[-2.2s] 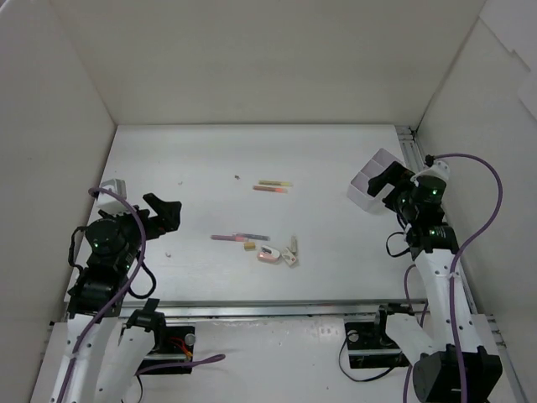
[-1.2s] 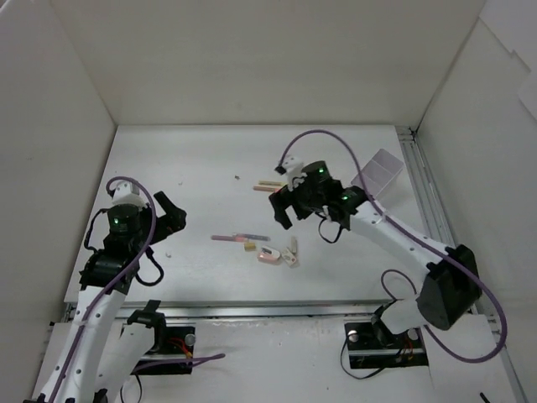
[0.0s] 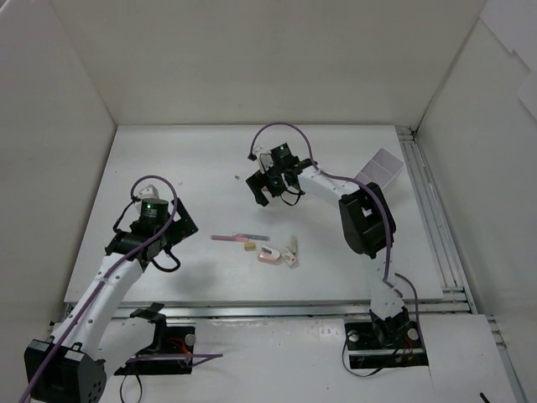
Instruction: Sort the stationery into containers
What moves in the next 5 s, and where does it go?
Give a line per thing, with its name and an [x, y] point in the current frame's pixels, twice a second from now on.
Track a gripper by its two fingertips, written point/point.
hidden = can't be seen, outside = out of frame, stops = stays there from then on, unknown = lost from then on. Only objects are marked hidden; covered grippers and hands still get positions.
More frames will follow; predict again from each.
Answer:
orange highlighter: [270, 189] [270, 189] [263, 197] [253, 209] hidden hidden hidden hidden [389, 140] [388, 141] hidden
robot's right gripper: [256, 202]/[273, 187] [255, 204]/[271, 189] [258, 203]/[264, 197] [251, 211]/[252, 210] [325, 146]/[326, 146] [397, 146]/[398, 146] [392, 151]/[393, 151] [390, 150]/[391, 151] [389, 142]/[390, 142] [390, 150]/[391, 150] [389, 157]/[395, 159]

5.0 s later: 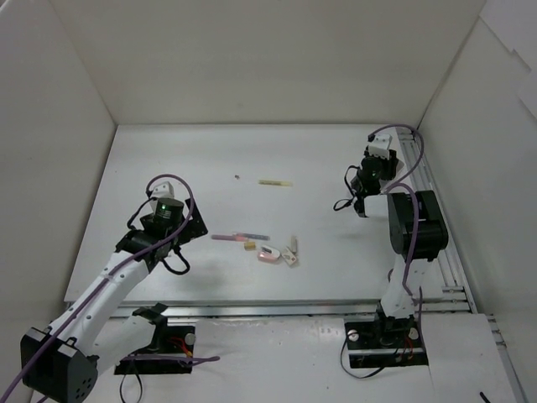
pink highlighter: [229, 238] [229, 238] [229, 238] [229, 238] [229, 238] [228, 241] [225, 246] hidden hidden [267, 224] [290, 230]
robot's left gripper: [175, 236]/[203, 225] [182, 235]/[209, 223] [205, 248]/[230, 234] [212, 250]/[230, 229] [212, 250]/[224, 229] [218, 247]/[228, 232] [219, 245]/[220, 243] [209, 237]/[209, 237] [237, 197]/[238, 197] [259, 195]/[259, 195] [243, 194]/[243, 194]
robot's right gripper: [389, 157]/[396, 159] [372, 145]/[399, 154] [343, 137]/[371, 149] [336, 155]/[364, 165] [337, 158]/[365, 167] [346, 156]/[374, 167] [347, 158]/[376, 169] [335, 161]/[364, 166] [289, 186]/[311, 173] [260, 215]/[271, 199] [270, 215]/[290, 207]

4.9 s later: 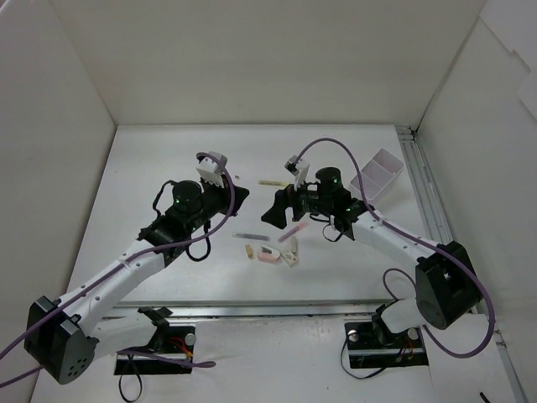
pink highlighter: [292, 233] [286, 224] [280, 218] [280, 220] [283, 221] [280, 200] hidden hidden [394, 163] [393, 168] [392, 171]
robot's left gripper: [249, 190]/[249, 190] [231, 205]/[231, 205] [205, 217]/[233, 215] [193, 221]/[222, 217] [186, 224]/[215, 220] [187, 212]/[217, 209] [197, 194]/[227, 195] [198, 194]/[227, 197] [198, 199]/[226, 203] stops
robot's right gripper: [262, 218]/[277, 205] [298, 206]/[323, 212] [286, 203]/[306, 211] [277, 207]/[291, 212] [285, 214]/[286, 214] [282, 185]/[283, 186] [352, 141]/[353, 141] [395, 143]/[397, 143] [399, 136]/[400, 136] [397, 146]/[399, 147] [369, 132]/[399, 140]

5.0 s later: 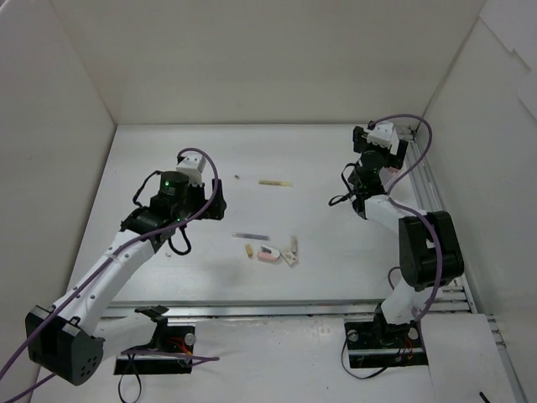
yellow highlighter: [275, 183] [275, 183] [275, 183] [273, 184] [270, 185] [256, 191] hidden hidden [400, 140] [392, 146] [388, 149]
robot's left gripper: [197, 201]/[226, 204] [187, 216]/[216, 217] [186, 223]/[214, 225] [187, 223]/[215, 224] [187, 224]/[215, 225] [181, 223]/[210, 224] stops
robot's right gripper: [374, 135]/[402, 144] [290, 148]/[314, 133] [271, 198]/[283, 179] [269, 197]/[279, 181] [267, 196]/[271, 191] [255, 196]/[256, 196] [340, 126]/[341, 126] [398, 144]/[398, 144] [397, 145]/[398, 145] [386, 152]/[387, 153] [383, 153]/[390, 156]

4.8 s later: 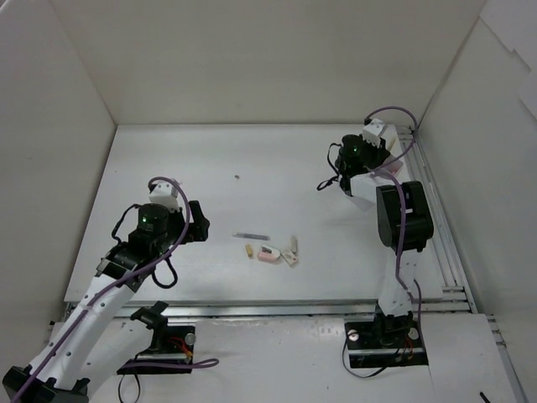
robot's left gripper: [178, 223]/[208, 222] [177, 223]/[206, 222] [177, 227]/[205, 225] [180, 233]/[208, 231] [181, 239]/[208, 237] [182, 239]/[209, 237] [182, 239]/[209, 237] [183, 234]/[211, 233] [187, 232]/[214, 232] stops
robot's right gripper: [386, 152]/[388, 153] [372, 140]/[395, 153] [271, 165]/[294, 152] [243, 240]/[257, 219] [242, 236]/[251, 223] [245, 228]/[246, 227] [261, 199]/[262, 198] [332, 142]/[334, 142] [380, 139]/[381, 139] [387, 137]/[388, 137] [394, 135]/[395, 135]

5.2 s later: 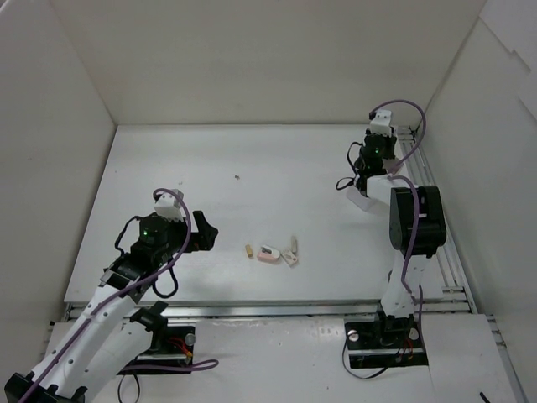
robot's right gripper: [393, 137]/[394, 138] [380, 141]/[404, 146] [329, 133]/[360, 132] [269, 224]/[292, 210] [282, 237]/[301, 234] [298, 241]/[299, 241] [340, 182]/[342, 181] [374, 168]/[375, 167] [375, 174]/[379, 170] [345, 174]/[369, 158] [294, 201]/[320, 187]

